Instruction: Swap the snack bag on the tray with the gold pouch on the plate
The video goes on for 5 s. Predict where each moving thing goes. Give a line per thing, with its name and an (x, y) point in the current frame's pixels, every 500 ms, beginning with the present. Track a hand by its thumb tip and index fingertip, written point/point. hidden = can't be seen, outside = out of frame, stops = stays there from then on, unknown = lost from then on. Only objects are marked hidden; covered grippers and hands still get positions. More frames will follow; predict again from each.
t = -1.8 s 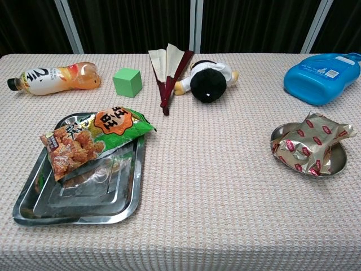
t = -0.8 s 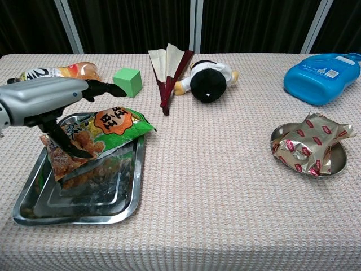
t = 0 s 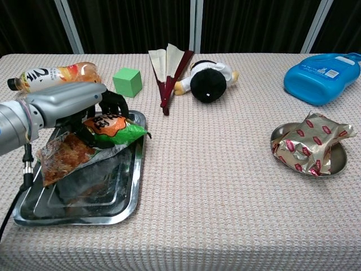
green and orange snack bag: (90, 146) (110, 122) (168, 89) (184, 97) (187, 110) (187, 116) stops
gold pouch with red logos: (309, 145) (309, 145) (309, 145) (309, 145) (309, 145) (309, 145) (310, 145) (311, 147) (275, 134) (225, 157) (195, 177)
left robot hand: (113, 145)/(125, 117) (133, 112)/(138, 88) (190, 76)/(193, 49) (185, 79)/(195, 33) (173, 85)/(189, 26) outside outside outside outside outside outside
right robot hand: outside outside outside outside outside outside (342, 153)/(285, 114) (336, 156)/(290, 129) (297, 145)/(253, 111) (242, 158)/(190, 115) (212, 156)/(156, 103)

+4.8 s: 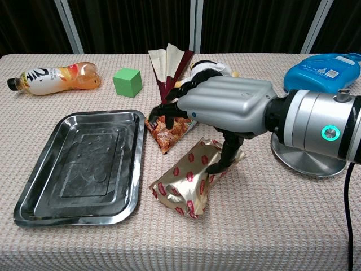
green and orange snack bag: (187, 116) (187, 116) (187, 116) (193, 103) (255, 68) (305, 119) (307, 130) (310, 134) stops
gold pouch with red logos: (195, 177) (195, 177) (195, 177) (195, 177) (195, 177) (195, 177) (195, 177) (195, 177) (195, 177) (195, 177) (201, 173)
left robot hand: outside outside outside outside outside outside outside (0, 138)/(30, 60) (67, 163)/(134, 88) (137, 184)/(223, 147) (161, 185)/(243, 170)
right robot hand: (208, 171)/(151, 121) (219, 133)/(164, 76) (201, 131)/(157, 88) (191, 108)/(176, 86) (255, 75)/(248, 50) (303, 123)/(292, 96) (309, 122)/(278, 71) outside outside outside outside

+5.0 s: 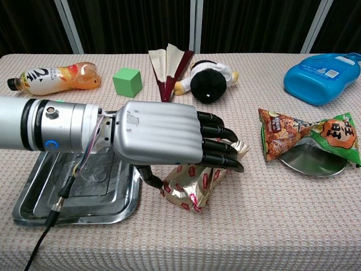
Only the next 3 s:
gold pouch with red logos: (201, 173) (205, 171) (206, 164) (184, 148) (137, 121) (106, 149) (103, 148)
left robot hand: (161, 185)/(243, 170) (175, 187)/(249, 183) (185, 188)/(226, 181) (165, 174)/(202, 162) (118, 143)/(156, 124) (68, 144)/(123, 111) (1, 99)/(45, 33)

